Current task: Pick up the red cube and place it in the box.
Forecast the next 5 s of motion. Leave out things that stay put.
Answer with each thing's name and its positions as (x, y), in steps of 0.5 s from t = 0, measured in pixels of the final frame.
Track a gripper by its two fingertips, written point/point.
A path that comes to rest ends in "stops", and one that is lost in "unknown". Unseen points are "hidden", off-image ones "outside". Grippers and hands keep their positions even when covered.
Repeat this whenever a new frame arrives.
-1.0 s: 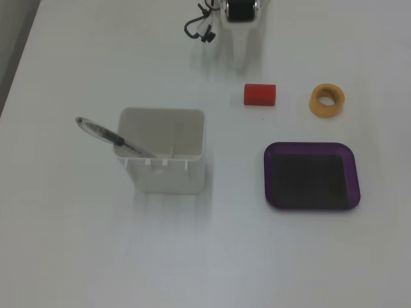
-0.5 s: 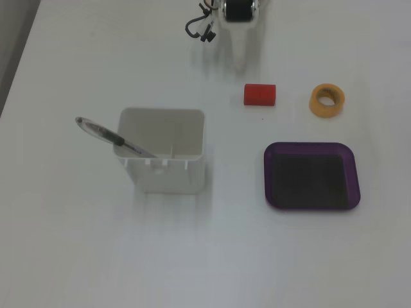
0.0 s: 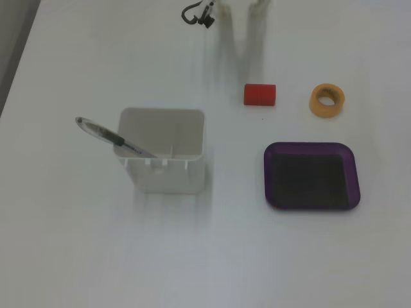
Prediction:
red cube: (259, 94) (259, 94) (259, 94) (259, 94) (259, 94) (259, 94) (264, 82) (275, 69) (288, 76) (291, 85) (289, 120)
gripper: (241, 48)/(241, 48) (247, 53)/(250, 61) (261, 61)/(270, 86) (260, 77)/(267, 100) (261, 84)/(267, 103) (259, 89)/(265, 107) (260, 87)/(261, 91) (288, 61)/(292, 63) (290, 78)/(294, 80) (292, 92)/(296, 94) (293, 125)/(297, 128)

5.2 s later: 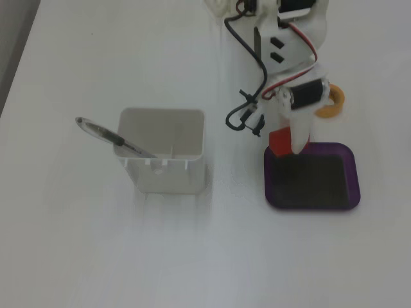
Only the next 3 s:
red cube: (289, 140) (288, 162) (292, 164) (297, 165) stops
gripper: (293, 144)/(296, 147) (291, 164)/(294, 168) (308, 155)/(320, 166) (304, 120)/(320, 135) (259, 75)/(267, 92) (240, 56)/(244, 70) (230, 52)/(232, 63)

